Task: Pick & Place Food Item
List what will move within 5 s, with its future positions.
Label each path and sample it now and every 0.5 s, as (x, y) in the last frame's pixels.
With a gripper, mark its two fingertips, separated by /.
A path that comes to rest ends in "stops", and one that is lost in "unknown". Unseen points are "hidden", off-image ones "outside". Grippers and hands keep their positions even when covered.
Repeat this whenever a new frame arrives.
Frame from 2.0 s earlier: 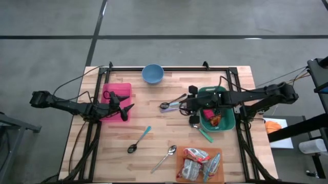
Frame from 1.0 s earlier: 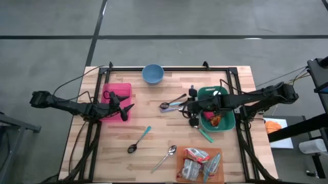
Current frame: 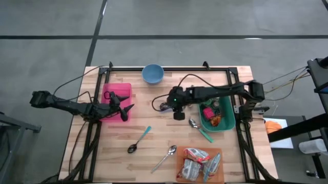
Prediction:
purple-handled spoon: (174, 109) (174, 109) (174, 109) (174, 109) (174, 109) (174, 109) (174, 109) (173, 108) (173, 107) (171, 106) (159, 103)
robot's right gripper: (171, 108)/(171, 104) (174, 110)/(174, 106) (168, 113)/(168, 107) (172, 114)/(172, 107) (174, 112)/(175, 106) (175, 112)/(176, 106) (175, 112)/(176, 106) (176, 110)/(176, 109) (175, 109)/(175, 109) (173, 110)/(173, 109) (159, 105)/(159, 105)

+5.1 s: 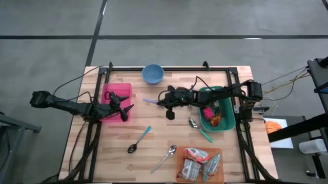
purple-handled spoon: (156, 103) (148, 101) (139, 101) stops
robot's left gripper: (129, 97)/(134, 105) (129, 98)/(133, 105) (129, 98)/(133, 105) (129, 98)/(133, 105) (129, 98)/(133, 105) (131, 97)/(135, 103) (133, 98)/(136, 106) (131, 95)/(135, 102) (131, 94)/(134, 101) (133, 98)/(133, 98) (133, 98)/(133, 98)
robot's right gripper: (157, 104)/(157, 104) (149, 102)/(149, 102) (139, 103)/(139, 102) stops

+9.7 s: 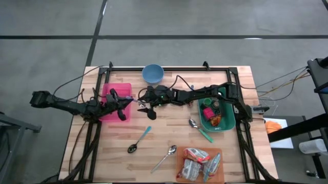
purple-handled spoon: (135, 101) (128, 91) (118, 89) (117, 95) (118, 102) (119, 104) stops
robot's left gripper: (133, 98)/(133, 98) (128, 89)/(129, 90) (116, 82)/(117, 82) (114, 91)/(115, 91) (113, 96)/(113, 96) (112, 96)/(115, 96) (114, 95)/(117, 96) (122, 92)/(125, 93) (132, 90)/(133, 93) (133, 92)/(134, 95) (133, 92)/(134, 95)

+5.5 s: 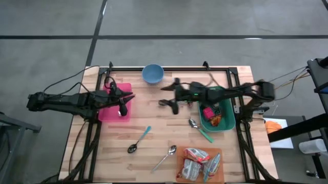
robot's left gripper: (133, 93)/(134, 96) (139, 92)/(140, 95) (144, 92)/(145, 95) (143, 93)/(144, 96) (149, 99)/(150, 101) (163, 98)/(165, 102) (166, 96)/(170, 106) (167, 95)/(170, 104) (167, 96)/(169, 103) (165, 99)/(166, 102) (166, 101)/(166, 101)
robot's right gripper: (158, 101)/(160, 91) (185, 101)/(185, 90) (194, 102)/(195, 91) stops

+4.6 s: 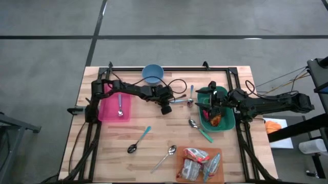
brown-handled spoon: (172, 100) (170, 101) (169, 102) (168, 102) (168, 103) (166, 104) stops
robot's left gripper: (165, 100)/(166, 102) (166, 101)/(166, 101) (163, 102)/(163, 102) (161, 104)/(161, 104) (161, 104)/(161, 104) (160, 105)/(160, 105) (160, 104)/(161, 107) (159, 104)/(161, 107) (160, 105)/(160, 106) stops

